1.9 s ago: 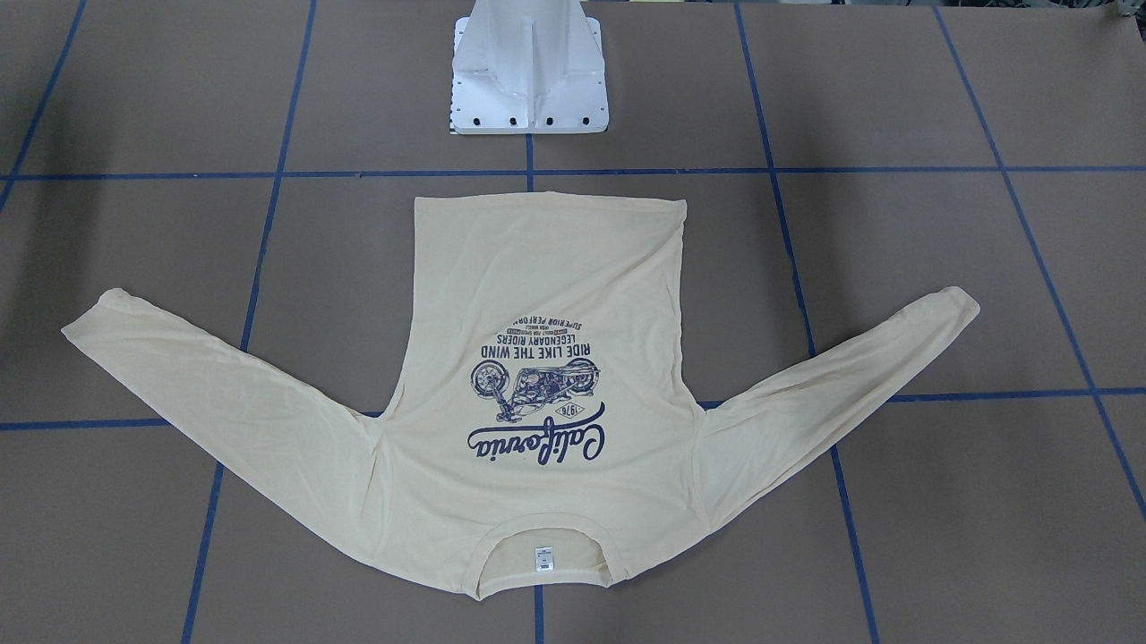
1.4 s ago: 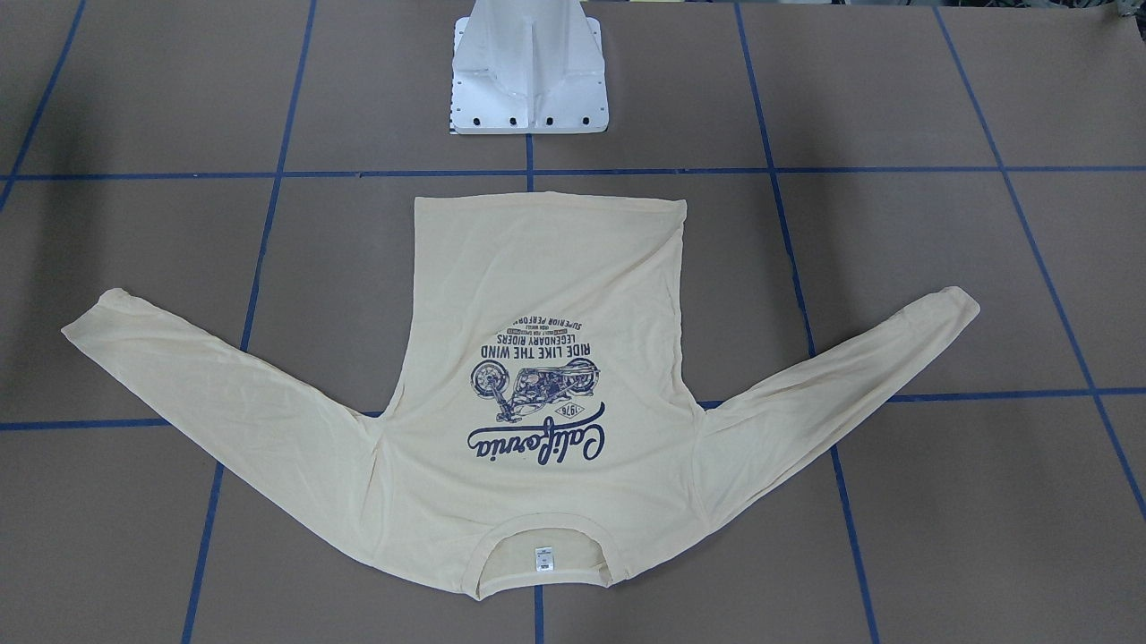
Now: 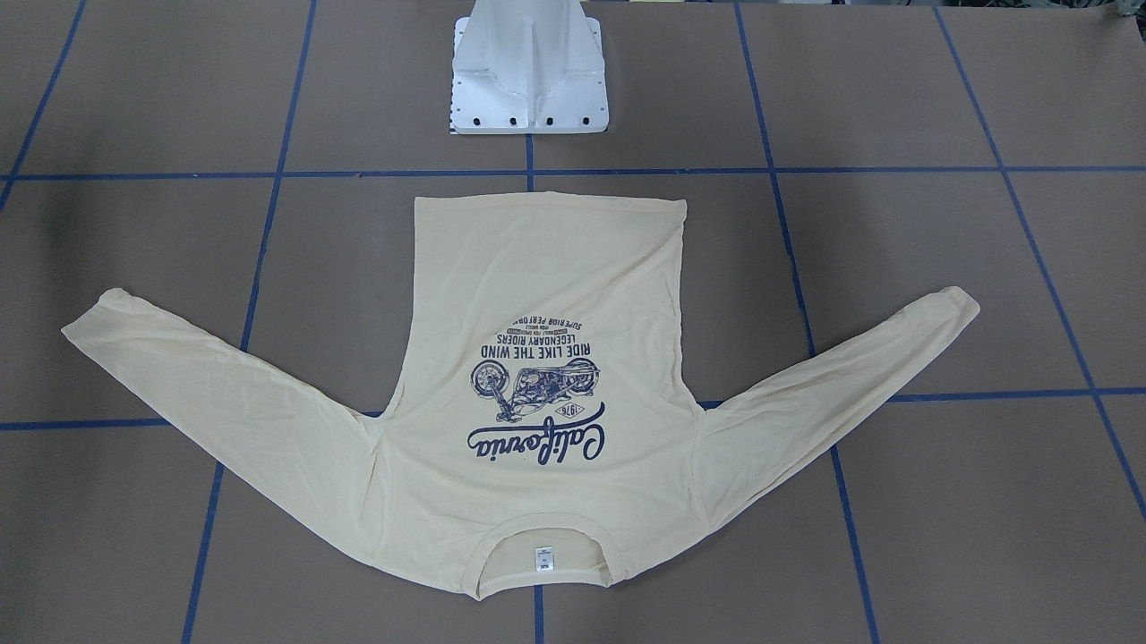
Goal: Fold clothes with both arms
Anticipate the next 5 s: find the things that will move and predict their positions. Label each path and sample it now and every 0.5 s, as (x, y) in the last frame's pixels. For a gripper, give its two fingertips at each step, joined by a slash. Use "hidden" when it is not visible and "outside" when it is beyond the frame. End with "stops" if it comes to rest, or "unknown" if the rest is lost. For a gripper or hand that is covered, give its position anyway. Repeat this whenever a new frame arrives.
robot's right gripper: outside outside (14, 311)/outside (62, 334)/(0, 345) (84, 339)/(36, 345) (83, 323)/(48, 328) (93, 324)/(61, 328) (93, 329)/(61, 333) (88, 332)/(55, 336) (88, 332)/(59, 335) (83, 333)/(70, 334)

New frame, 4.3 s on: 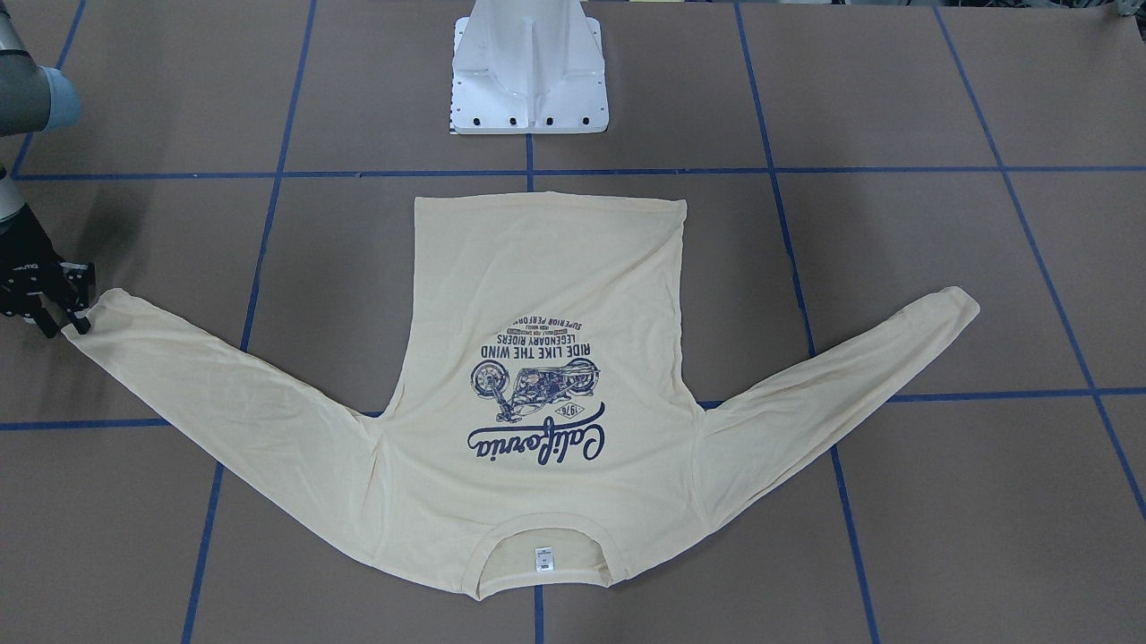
cream long-sleeved printed shirt: (534, 406) (534, 406) (536, 407) (539, 407) (544, 408) (559, 407) (568, 405) stops
robot's left gripper: outside outside outside outside outside outside outside outside outside outside (1114, 282)/(1037, 254)
robot's right gripper: (88, 332)/(57, 336) (89, 332)/(62, 335) (82, 331)/(80, 331) (77, 306)/(75, 306) (247, 329)/(245, 330) (482, 347)/(479, 347) (660, 378)/(658, 378) (754, 376)/(728, 370) (818, 363)/(730, 344) (708, 333)/(618, 316) (410, 305)/(318, 306)

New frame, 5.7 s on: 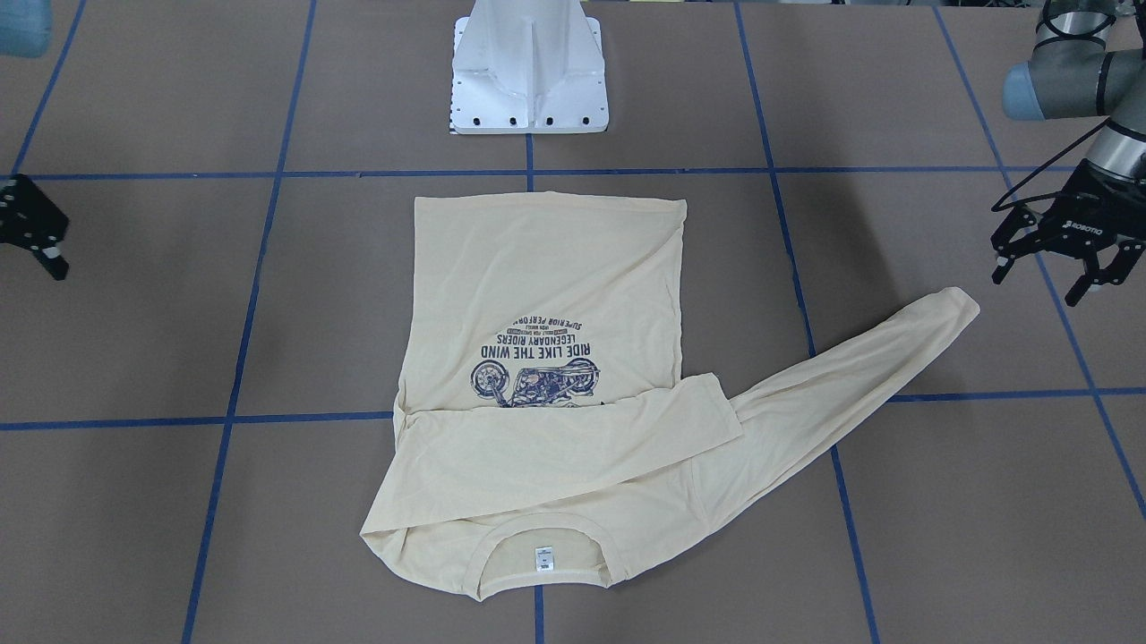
robot's left gripper: (1067, 303)/(998, 283) (1018, 308)/(953, 288) (986, 306)/(932, 287) (976, 304)/(934, 290) (974, 304)/(937, 292) (955, 301)/(951, 299) (933, 289)/(933, 289) (867, 299)/(867, 299) (723, 314)/(723, 314) (535, 368)/(534, 368) (432, 365)/(432, 365)
robot's right gripper: (68, 277)/outside outside outside outside stops

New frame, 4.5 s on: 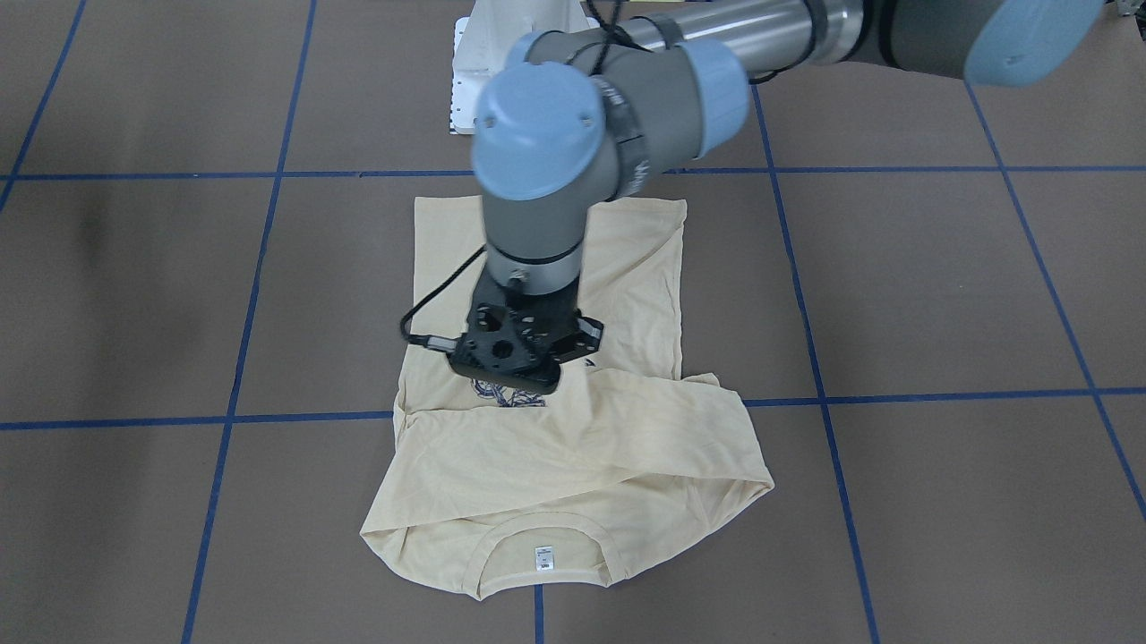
robot's left gripper: (544, 367)/(544, 367) (436, 366)/(436, 366) (424, 351)/(369, 355) (463, 345)/(389, 339) (588, 319)/(521, 304) (704, 256)/(642, 236) (735, 235)/(678, 215) (703, 216)/(667, 203) (690, 208)/(667, 201) stops
robot's right gripper: outside outside outside (22, 261)/outside (224, 263)/(152, 272) (351, 220)/(288, 223) (406, 178)/(345, 178) stops

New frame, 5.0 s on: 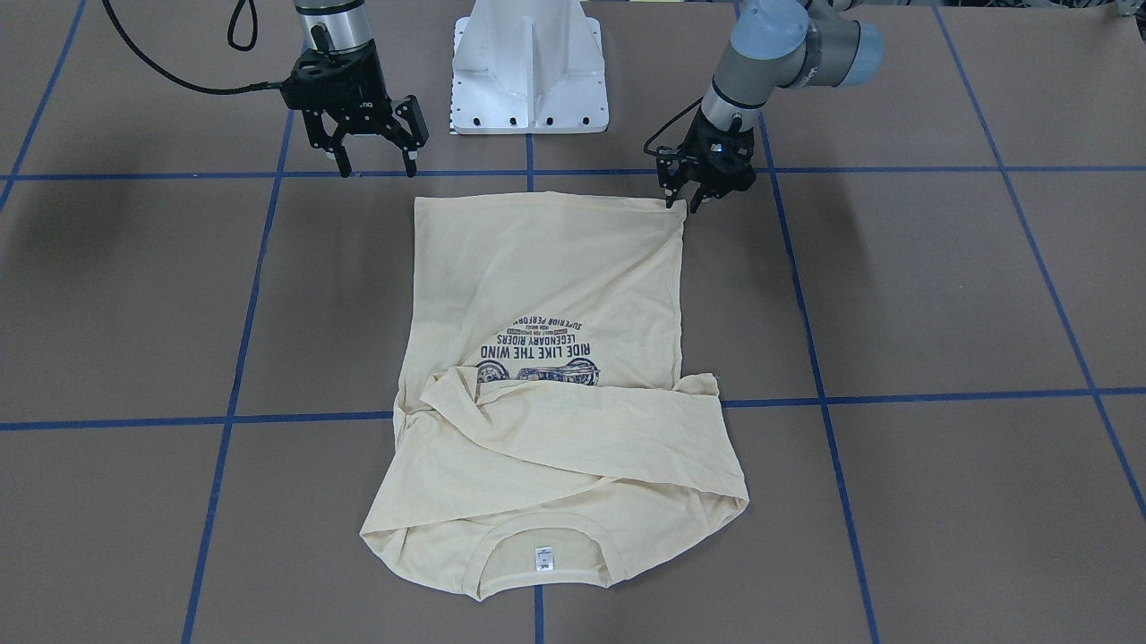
cream long-sleeved printed shirt: (548, 402) (548, 402) (548, 402) (548, 402) (548, 402) (548, 402) (547, 400) (545, 390) (545, 370) (548, 335) (551, 300)
robot's left gripper: (692, 211)/(669, 206) (686, 208)/(668, 204) (678, 205)/(672, 204) (672, 202)/(671, 202) (671, 201)/(671, 201) (671, 201)/(671, 201) (671, 201)/(670, 201) (666, 192)/(666, 192) (654, 88)/(654, 88) (668, 8)/(668, 8) (666, 121)/(665, 121)
robot's right gripper: (411, 176)/(351, 176) (411, 176)/(351, 177) (411, 180)/(352, 180) (425, 187)/(369, 188) (432, 195)/(402, 195) (432, 206)/(409, 206) (424, 209)/(415, 208) (421, 203)/(420, 203) (388, 116)/(387, 116) (363, 47)/(363, 47) (394, 155)/(393, 155)

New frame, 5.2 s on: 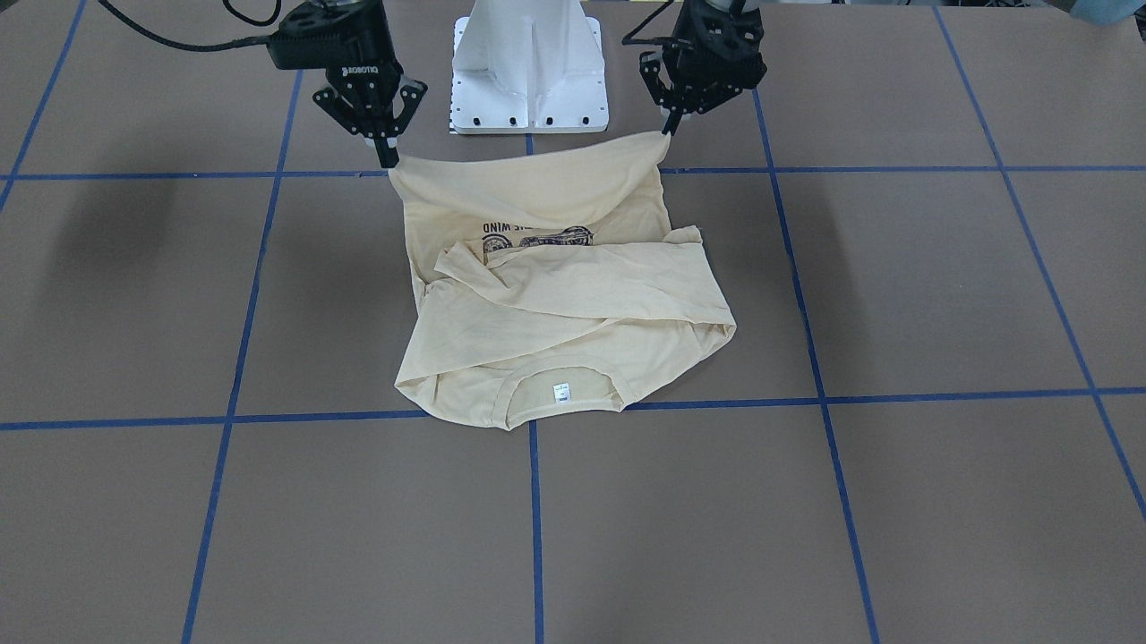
cream long-sleeved printed shirt: (552, 290) (556, 300) (559, 310) (562, 317) stops
robot's left gripper: (675, 152)/(674, 152) (710, 222)/(710, 222) (706, 276)/(706, 276) (718, 331)/(718, 331) (731, 347)/(730, 347) (740, 343)/(712, 339) (768, 301)/(703, 287) (732, 256)/(679, 244) (695, 235)/(660, 227) (686, 229)/(653, 221) (679, 228)/(657, 223)
robot's right gripper: (387, 186)/(386, 186) (383, 250)/(382, 250) (406, 308)/(405, 308) (415, 361)/(414, 361) (402, 377)/(401, 377) (412, 381)/(374, 378) (386, 348)/(312, 350) (302, 324)/(228, 335) (287, 323)/(213, 336) stops

